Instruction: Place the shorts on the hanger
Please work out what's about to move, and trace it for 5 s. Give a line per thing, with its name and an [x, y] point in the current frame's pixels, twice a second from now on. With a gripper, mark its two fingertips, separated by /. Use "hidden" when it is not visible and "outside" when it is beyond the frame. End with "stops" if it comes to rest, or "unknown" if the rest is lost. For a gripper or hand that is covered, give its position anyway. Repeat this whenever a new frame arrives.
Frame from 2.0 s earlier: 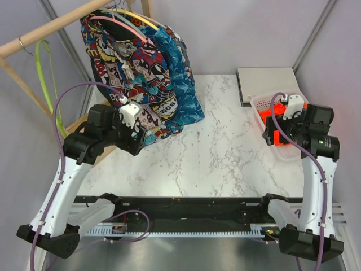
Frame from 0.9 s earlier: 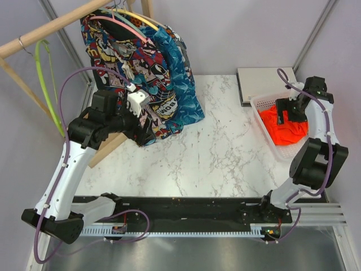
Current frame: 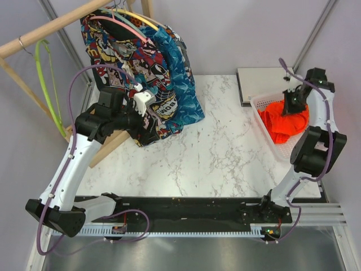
orange shorts: [284, 120] [276, 101] [237, 97] [200, 142] [205, 150] [206, 152] [207, 151] [195, 157] [193, 158] [192, 159] [194, 155]
robot's left gripper: [146, 125]/[159, 137] [147, 121]/[160, 135] [149, 112]/[162, 128] [151, 126]/[160, 143] [172, 143]/[173, 158] [192, 151]/[190, 166] [193, 151]/[193, 151] [180, 161]/[180, 161] [171, 153]/[172, 155] [170, 149]/[175, 156] [172, 153]/[172, 153]
robot's right gripper: [283, 115]/[283, 115] [286, 74]/[286, 74] [246, 53]/[246, 53] [219, 125]/[219, 124] [230, 152]/[230, 152] [235, 149]/[235, 149] [235, 146]/[236, 146] [220, 136]/[228, 131] [224, 159]/[233, 149] [222, 165]/[226, 159] [226, 156]/[226, 156]

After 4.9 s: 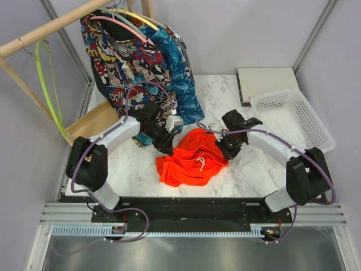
orange shorts: [192, 159] [201, 133] [199, 143] [197, 158] [195, 168] stops
lime green hanger: [49, 86] [49, 86] [49, 86] [49, 86] [49, 86] [49, 86] [49, 86] [49, 86] [49, 86] [46, 84] [42, 76]
robot's left gripper: [171, 152]/[173, 154] [167, 101]/[167, 101] [152, 111]/[152, 111] [160, 139]/[160, 139] [160, 162]/[160, 162] [159, 158]/[163, 168] [149, 104]/[161, 127] [40, 94]/[72, 93] [29, 100]/[52, 89] [48, 97]/[55, 95] [47, 92]/[48, 92]
robot's right gripper: [225, 159]/[225, 159] [239, 95]/[239, 95] [258, 99]/[258, 99] [240, 132]/[240, 132] [231, 163]/[231, 163] [225, 168]/[230, 154] [221, 131]/[232, 111] [226, 134]/[237, 115] [225, 136]/[235, 118] stops

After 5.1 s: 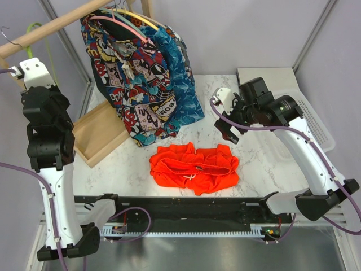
lime green hanger: [42, 72] [46, 86] [67, 125] [123, 147] [170, 159] [176, 164] [178, 163] [190, 163] [216, 160] [228, 165] [229, 166]
robot's left gripper: [44, 89]/[46, 89] [47, 105]/[49, 105] [65, 144]/[67, 144] [96, 173]/[98, 174] [131, 164]/[132, 166] [142, 162]/[142, 164] [143, 159]/[143, 160] [144, 150]/[146, 161] [154, 149]/[156, 166] [161, 155]/[160, 170] [165, 162]/[162, 170]
robot's right gripper: [224, 137]/[234, 119] [224, 137]/[234, 118] [208, 118]/[222, 101] [174, 121]/[183, 96] [197, 149]/[199, 120] [197, 169]/[198, 146] [178, 162]/[179, 152] [178, 156]/[178, 156] [215, 158]/[215, 158] [222, 164]/[222, 164] [222, 162]/[222, 162]

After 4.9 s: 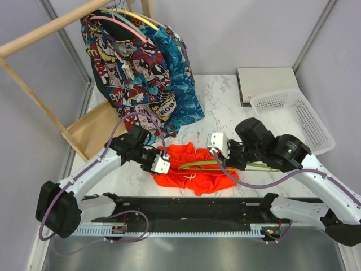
orange shorts: [195, 168] [194, 168] [193, 168] [192, 168] [192, 168] [190, 169] [188, 170] stops
lime green hanger: [229, 166] [226, 165] [221, 161] [216, 159] [208, 158] [206, 161] [202, 164] [201, 164] [200, 162] [193, 153] [190, 143]
robot's left gripper: [166, 161]/[162, 170] [162, 168]/[162, 168] [162, 163]/[162, 163] [165, 159]/[165, 159] [169, 159]/[169, 159] [169, 163]/[169, 163] [173, 160]/[171, 166] [156, 155]/[154, 169] [163, 160]/[162, 171] [163, 160]/[163, 162] [165, 151]/[166, 152]
robot's right gripper: [222, 163]/[222, 163] [217, 163]/[217, 163] [209, 157]/[209, 157] [212, 156]/[212, 156] [204, 156]/[204, 156] [202, 159]/[202, 159] [196, 162]/[196, 162] [195, 162]/[195, 162] [194, 161]/[194, 161] [195, 154]/[200, 132] [210, 160]/[214, 147]

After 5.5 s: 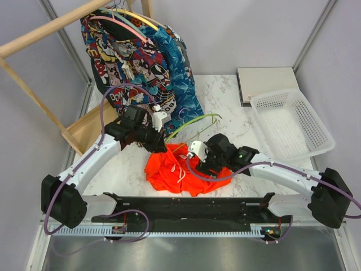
orange shorts: [186, 171] [186, 171] [186, 170] [187, 164] [187, 162] [189, 161] [192, 161] [186, 165] [189, 167] [189, 168] [185, 168]
lime green hanger: [187, 132] [186, 132] [185, 131] [186, 123] [189, 135] [192, 142] [196, 141] [189, 148] [193, 151] [190, 154] [183, 157]
robot's left gripper: [165, 149]/[166, 150] [164, 152]/[165, 153] [161, 150]/[162, 151] [153, 146]/[154, 147] [150, 150]/[151, 152] [154, 149]/[155, 151] [165, 149]/[166, 151] [160, 153]/[161, 155] [165, 156]/[165, 157] [163, 156]/[164, 161] [157, 143]/[161, 163]
robot's right gripper: [205, 172]/[209, 157] [208, 157]/[213, 148] [217, 153]/[217, 152] [234, 136]/[234, 136] [236, 135]/[236, 135] [241, 132]/[241, 132] [235, 131]/[238, 128] [232, 136]/[242, 117] [210, 151]/[210, 132] [195, 146]/[195, 146] [189, 147]/[189, 147]

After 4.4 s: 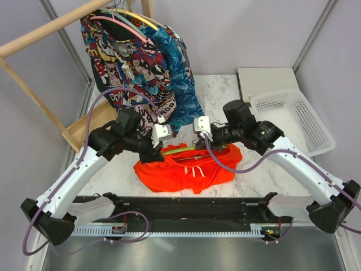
orange shorts: [190, 168] [186, 168] [179, 173] [173, 178] [173, 180] [170, 178] [168, 168] [167, 167] [155, 165] [127, 145] [112, 117]
lime green hanger: [192, 153] [185, 156] [175, 164] [168, 169] [168, 171] [167, 167] [170, 158] [167, 153] [150, 144] [111, 119] [94, 76]
robot's left gripper: [164, 157]/[165, 159] [159, 139]/[163, 159] [154, 160]/[156, 174] [152, 174]/[152, 184] [155, 171]/[157, 180] [153, 168]/[154, 175] [157, 169]/[157, 169] [158, 162]/[158, 162] [143, 164]/[143, 164] [118, 134]/[118, 134] [105, 77]/[105, 77]
robot's right gripper: [195, 146]/[195, 146] [190, 143]/[190, 143] [180, 154]/[180, 154] [167, 165]/[167, 165] [166, 166]/[166, 166] [166, 160]/[166, 160] [174, 152]/[174, 152] [171, 150]/[169, 122] [175, 128]/[183, 99] [175, 125]/[184, 96] [174, 121]/[185, 93]

